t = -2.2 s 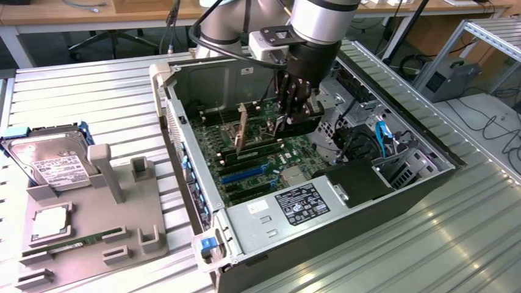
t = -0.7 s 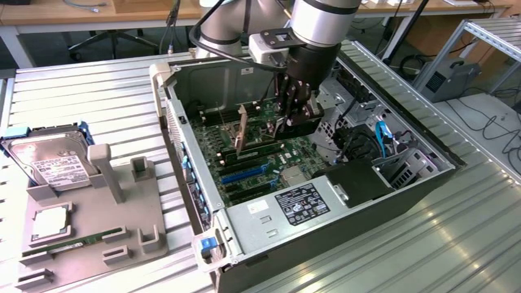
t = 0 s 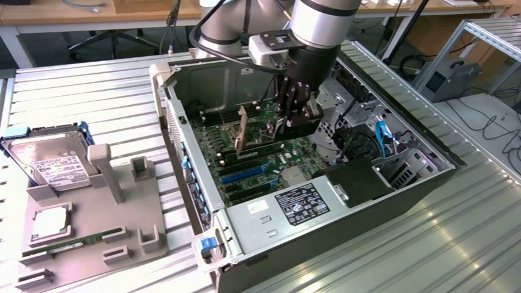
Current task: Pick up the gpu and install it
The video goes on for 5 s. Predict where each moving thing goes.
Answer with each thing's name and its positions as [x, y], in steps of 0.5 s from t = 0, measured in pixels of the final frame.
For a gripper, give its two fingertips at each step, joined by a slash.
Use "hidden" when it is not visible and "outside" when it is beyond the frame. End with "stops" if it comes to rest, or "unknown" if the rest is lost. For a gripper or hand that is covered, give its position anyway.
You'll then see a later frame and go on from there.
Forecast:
graphics card with black cooler: [278, 130] [278, 131] [278, 131] [278, 132] [278, 133] [278, 134] [277, 136] [276, 139] [275, 142] stops
black robot gripper: [289, 127]/[287, 121] [289, 128]/[287, 122] [289, 128]/[287, 122] [289, 129]/[287, 123] [289, 130]/[287, 124] [289, 131]/[286, 125] [288, 133]/[286, 127] [287, 136]/[284, 131] [285, 139]/[283, 133] stops

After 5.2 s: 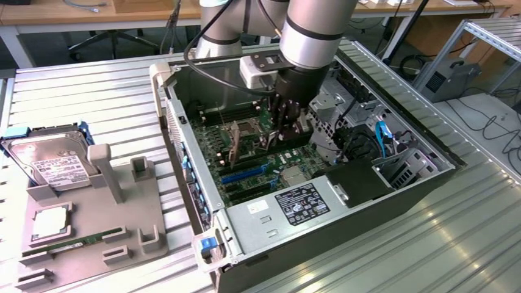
graphics card with black cooler: [271, 143] [271, 144] [271, 144] [270, 145] [270, 146] [270, 148] [269, 150] [267, 152] [265, 153] [263, 155] [260, 156]
black robot gripper: [281, 140]/[278, 134] [281, 141]/[278, 135] [280, 141]/[278, 136] [280, 142]/[278, 136] [280, 143]/[278, 138] [280, 146]/[277, 140] [278, 148]/[276, 142] [277, 149]/[274, 144] [275, 151]/[272, 145] [273, 152]/[271, 146] [269, 153]/[267, 148]

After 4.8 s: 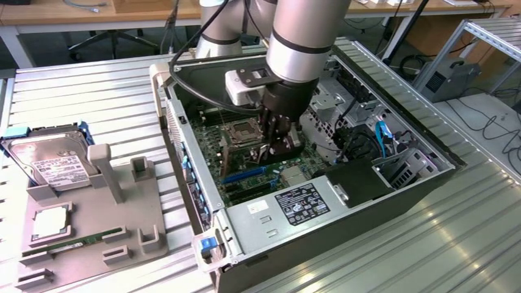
graphics card with black cooler: [262, 155] [257, 156] [253, 157] [250, 159] [247, 160] [246, 162] [244, 163] stops
black robot gripper: [272, 153]/[269, 147] [266, 154]/[263, 148] [261, 155]/[259, 149] [257, 156]/[255, 150] [254, 158]/[251, 152] [252, 159]/[250, 153] [251, 161]/[249, 155] stops

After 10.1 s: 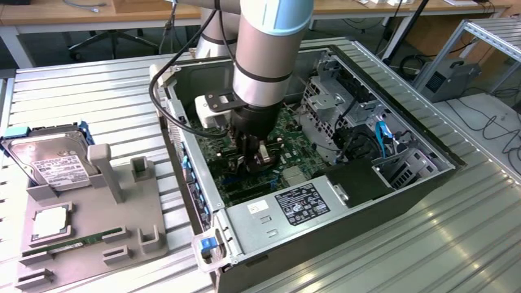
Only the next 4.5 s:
black robot gripper: [249, 169]/[244, 157] [250, 170]/[244, 156] [250, 169]/[243, 154] [250, 167]/[243, 151] [250, 163]/[243, 148] [250, 160]/[243, 145] [250, 156]/[243, 141] [255, 153]/[249, 139] [262, 151]/[255, 136] [265, 150]/[259, 135]

